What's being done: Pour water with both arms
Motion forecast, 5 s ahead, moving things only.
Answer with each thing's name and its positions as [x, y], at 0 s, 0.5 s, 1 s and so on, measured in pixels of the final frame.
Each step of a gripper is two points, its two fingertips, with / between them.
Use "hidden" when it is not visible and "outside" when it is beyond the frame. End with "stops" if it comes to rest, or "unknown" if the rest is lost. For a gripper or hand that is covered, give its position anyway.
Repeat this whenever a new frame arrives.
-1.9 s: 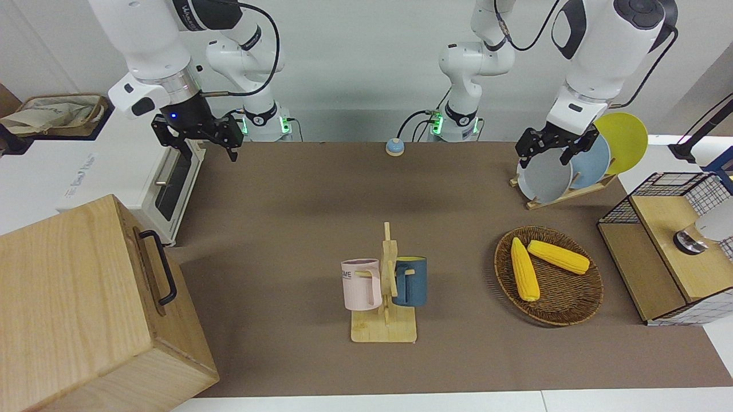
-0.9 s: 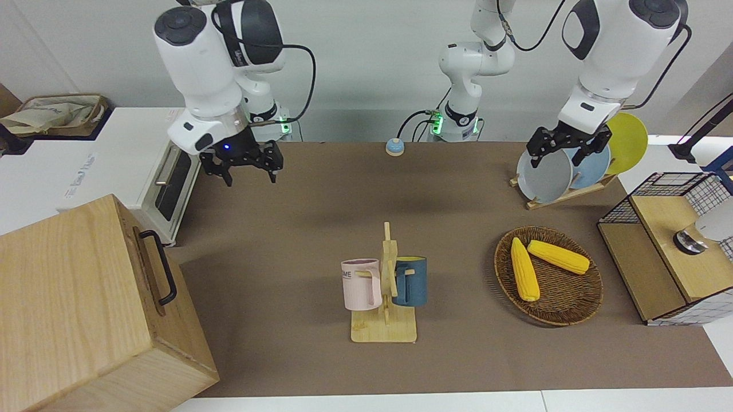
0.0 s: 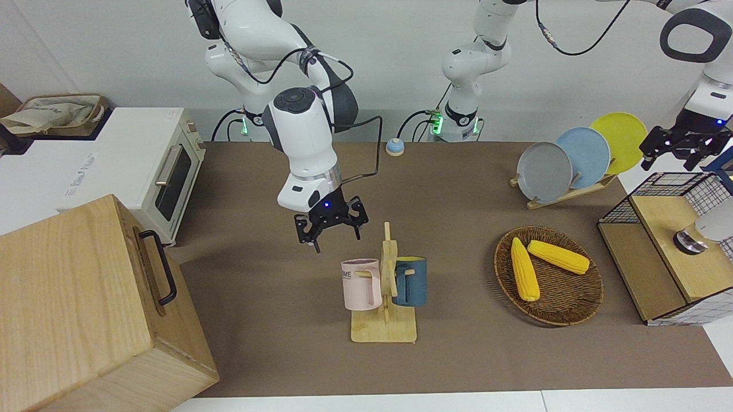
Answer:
pink mug: [361, 284] [361, 284] [361, 284] [361, 284] [360, 282] [356, 283] [337, 288] [313, 278] [306, 238] [331, 209] [392, 208]
white bottle with silver cap: [714, 225] [714, 225] [714, 225] [714, 225] [714, 225] [714, 225] [715, 225] [716, 220] [712, 201] [697, 183] [654, 171]
left gripper: [318, 252]/[359, 239] [323, 275]/[361, 260] [330, 276]/[354, 264] [338, 276]/[346, 268] [337, 277]/[344, 269] [333, 278]/[340, 270] [313, 282]/[318, 273] [289, 272]/[295, 263] [284, 232]/[291, 224] [312, 202]/[319, 195] [379, 200]/[387, 195]
right gripper: [645, 168]/[688, 168] [691, 190]/[727, 185] [700, 208]/[728, 200] [706, 225]/[726, 215] [706, 227]/[726, 216] [702, 231]/[723, 218] [706, 233]/[725, 219] [710, 228]/[727, 214] [706, 211]/[722, 196] [677, 194]/[699, 177] [630, 183]/[657, 165]

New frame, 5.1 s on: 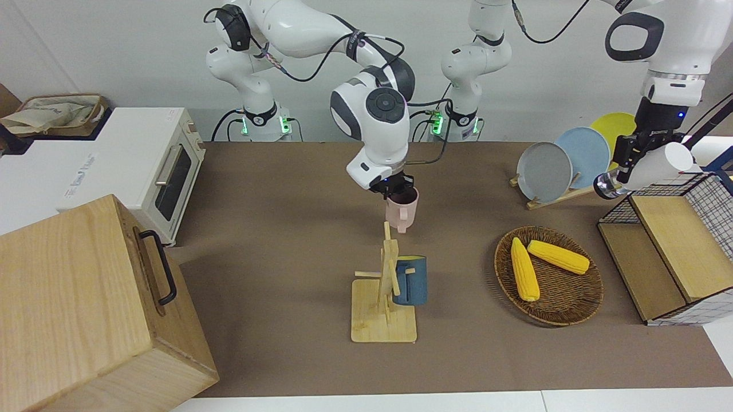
pink mug: [402, 208] [437, 218] [443, 225] [446, 230] stops
white bottle with silver cap: [647, 169] [577, 177] [561, 177] [546, 178] [519, 180] [479, 177] [462, 168] [456, 169] [456, 172] [454, 177] [453, 181]
left gripper: [389, 200]/[397, 196] [426, 210]/[434, 206] [422, 211]/[444, 212] [406, 206]/[442, 211] [356, 179]/[396, 183] [267, 171]/[312, 172] [198, 164]/[245, 161] [180, 160]/[227, 158] stops
right gripper: [623, 182]/[651, 164] [556, 188]/[585, 171] [540, 188]/[570, 172] [525, 188]/[555, 173] [500, 188]/[530, 174] [462, 185]/[495, 173] [444, 175]/[479, 166] [439, 175]/[474, 168] [438, 178]/[473, 171] [436, 180]/[472, 175] [435, 182]/[470, 178]

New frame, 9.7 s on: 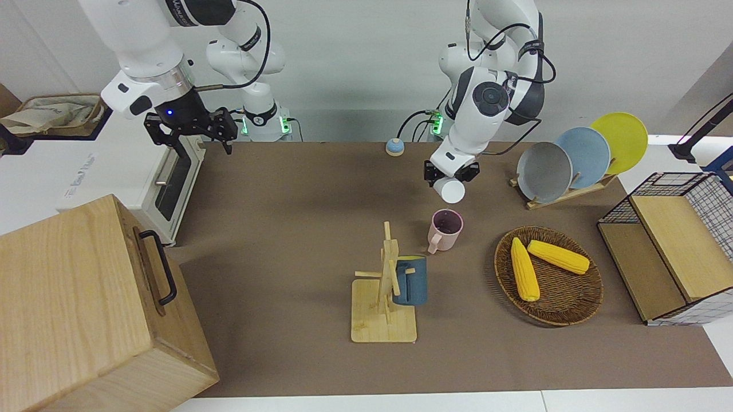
white bottle with silver cap: [448, 188] [463, 186] [478, 184] [505, 187] [562, 185] [620, 184] [662, 195] [704, 205] [714, 213] [716, 221] [719, 226]
right gripper: [431, 187]/[464, 183] [446, 188]/[478, 182] [461, 190]/[493, 180] [487, 195]/[519, 182] [542, 197]/[573, 179] [600, 198]/[628, 179] [646, 205]/[671, 188] [693, 213]/[714, 198] [704, 220]/[724, 207] [707, 228]/[726, 215] [709, 232]/[727, 220]

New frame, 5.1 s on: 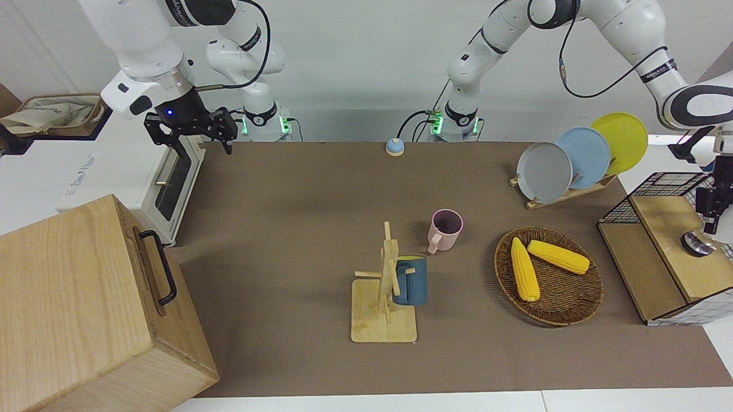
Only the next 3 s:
right gripper: [710, 233]/[727, 221] [709, 233]/[727, 221] [706, 231]/[731, 221] [695, 212]/[731, 206] [662, 186]/[700, 184] [614, 162]/[652, 164] [538, 157]/[578, 158]

